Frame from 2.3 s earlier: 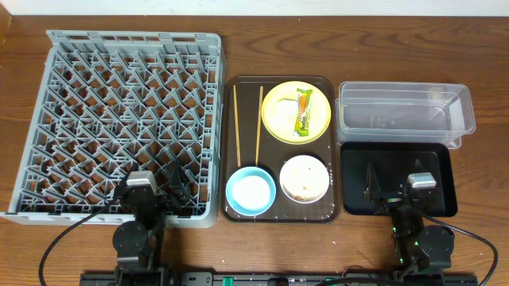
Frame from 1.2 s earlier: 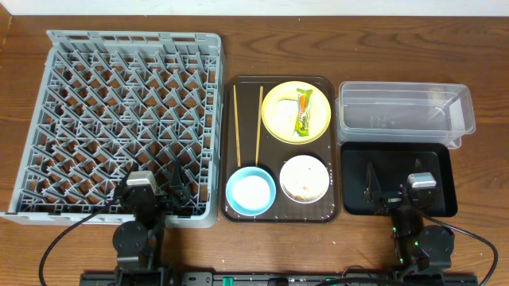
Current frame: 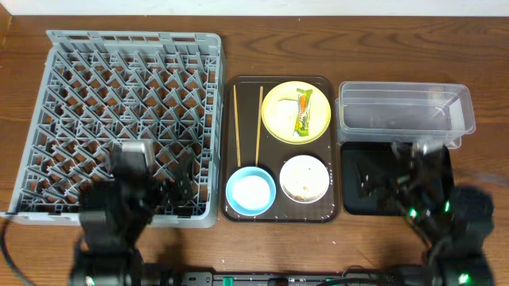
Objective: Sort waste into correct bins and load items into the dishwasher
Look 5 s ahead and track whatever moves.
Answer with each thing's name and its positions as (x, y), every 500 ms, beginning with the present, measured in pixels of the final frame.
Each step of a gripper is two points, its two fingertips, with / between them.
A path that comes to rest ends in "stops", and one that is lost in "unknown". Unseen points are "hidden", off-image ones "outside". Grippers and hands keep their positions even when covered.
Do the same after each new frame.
crumpled white napkin: (287, 110) hidden hidden hidden hidden (363, 107) (359, 114) stops
green and orange snack wrapper: (303, 112) (303, 112) (303, 112) (304, 112) (305, 113) (305, 113) (305, 113) (321, 110) (367, 111) (404, 119) hidden
robot's left gripper: (192, 192)/(223, 205) (190, 186)/(221, 191) (191, 186)/(222, 192) (191, 186)/(222, 192) (191, 186)/(222, 192) (191, 186)/(222, 192) (191, 186)/(222, 192) (191, 186)/(222, 192) (191, 186)/(222, 192) (193, 188)/(224, 193) (206, 185)/(233, 191)
robot's right gripper: (353, 154)/(389, 143) (339, 98)/(372, 96) (275, 99)/(306, 92) (276, 112)/(286, 110) (325, 81)/(325, 81) (345, 85)/(369, 92) (290, 106)/(311, 105) (305, 112)/(305, 112) (380, 98)/(380, 98) (379, 98)/(395, 111) (365, 101)/(387, 109)

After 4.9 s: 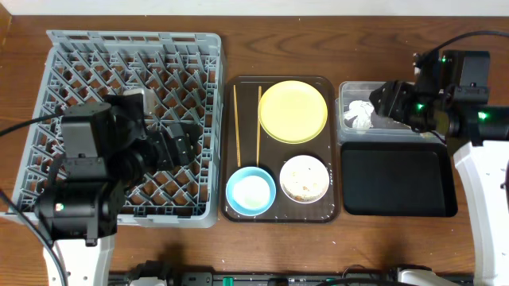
white cup: (251, 191) (251, 191) (251, 191) (251, 191) (251, 191) (251, 191) (253, 188) (260, 172) (265, 154) (269, 135) (279, 128)
robot's left gripper: (198, 181)/(227, 186) (228, 220)/(248, 229) (240, 202)/(259, 212) (255, 212)/(272, 222) (213, 193)/(241, 200) (199, 206)/(229, 211) (196, 210)/(226, 216) (198, 210)/(228, 215) (249, 185)/(268, 196) (261, 187)/(273, 201) (266, 171)/(270, 192)
robot's right gripper: (371, 97)/(392, 106) (359, 106)/(382, 114) (358, 108)/(382, 115) (358, 109)/(380, 116) (295, 154)/(314, 154) (273, 171)/(287, 171) (263, 176)/(275, 173) (270, 177)/(270, 177) (293, 111)/(293, 111) (290, 118)/(290, 118) (289, 113)/(289, 113)

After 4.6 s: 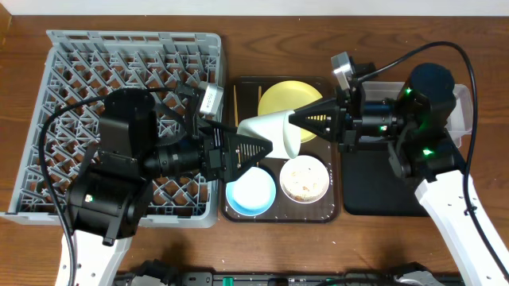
white cup: (270, 134) (282, 126) (296, 133) (323, 114) (288, 124) (253, 135) (218, 146) (140, 172) (114, 186) (116, 192) (117, 197)
robot's left gripper: (262, 186)/(273, 201) (267, 173)/(269, 195) (272, 187)/(266, 211) (274, 188)/(267, 211) (278, 183)/(271, 201) (277, 185)/(273, 197) (223, 199)/(242, 197) (164, 218)/(189, 206) (140, 229)/(163, 210) (146, 228)/(172, 203) (157, 202)/(182, 184)
robot's right gripper: (290, 117)/(290, 117) (290, 112)/(290, 112) (304, 115)/(304, 115) (330, 99)/(330, 99) (297, 120)/(297, 120) (285, 132)/(280, 118) (322, 97)/(319, 91) (336, 122)/(357, 133) (336, 133)/(361, 139) (335, 133)/(362, 140) (294, 153)/(318, 149)

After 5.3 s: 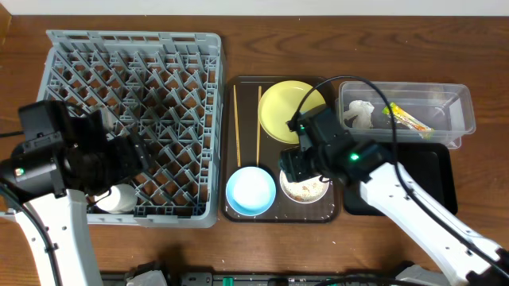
white bowl: (305, 179) (307, 176) (313, 169) (329, 159) (350, 163) (364, 162) (366, 160) (368, 160) (363, 156) (361, 150) (372, 149)
rice food scraps: (305, 182) (307, 180) (313, 173) (330, 163) (356, 174) (365, 185) stops
robot's right gripper: (280, 163)/(302, 157) (275, 171)/(294, 169) (294, 169)/(294, 169) (309, 147)/(309, 147) (340, 159)/(340, 159) (366, 160)/(366, 160) (367, 159)/(367, 159) (369, 156)/(369, 156) (354, 160)/(354, 160) (351, 148)/(351, 148) (374, 151)/(374, 151)

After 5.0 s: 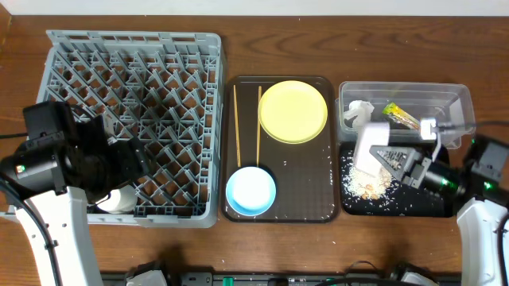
white bowl: (371, 149) (364, 158) (329, 167) (309, 178) (300, 177) (301, 181) stops
wooden chopstick: (259, 126) (259, 126) (259, 126) (259, 126) (259, 126) (259, 126) (259, 126) (257, 126) (254, 126) (254, 126) (233, 122)
robot's left gripper: (166, 210)/(193, 199) (166, 210)/(193, 199) (167, 210)/(193, 198) (178, 203)/(202, 194) (210, 189)/(234, 195) (242, 189)/(261, 197) (248, 190)/(262, 195) (253, 193)/(258, 195) (244, 195)/(256, 199) (246, 192)/(255, 196) (245, 189)/(246, 189)
robot's right gripper: (372, 149)/(372, 149) (377, 153)/(377, 153) (310, 174)/(310, 174) (292, 179)/(298, 177) (290, 147)/(309, 142) (296, 144)/(316, 140) (297, 146)/(318, 142) stops

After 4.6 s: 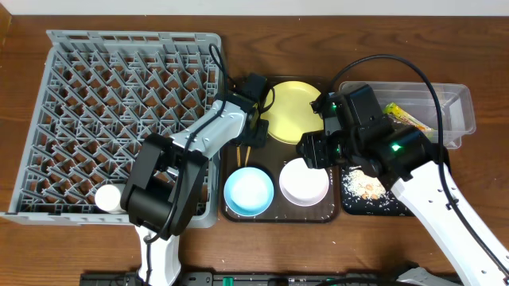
wooden chopstick: (254, 126) (230, 121) (206, 129) (192, 147) stops
wooden chopstick: (237, 126) (237, 126) (237, 126) (237, 126) (238, 126) (241, 126) (241, 127) (238, 122) (203, 122) hidden hidden
robot's left gripper: (247, 193)/(254, 196) (245, 183)/(247, 184) (205, 177)/(207, 178) (204, 184)/(214, 188) (231, 179)/(244, 185) (234, 186)/(244, 189) (235, 192)/(243, 194) (237, 195)/(239, 195) (207, 176)/(209, 176) (200, 182)/(210, 186) (252, 170)/(266, 173)

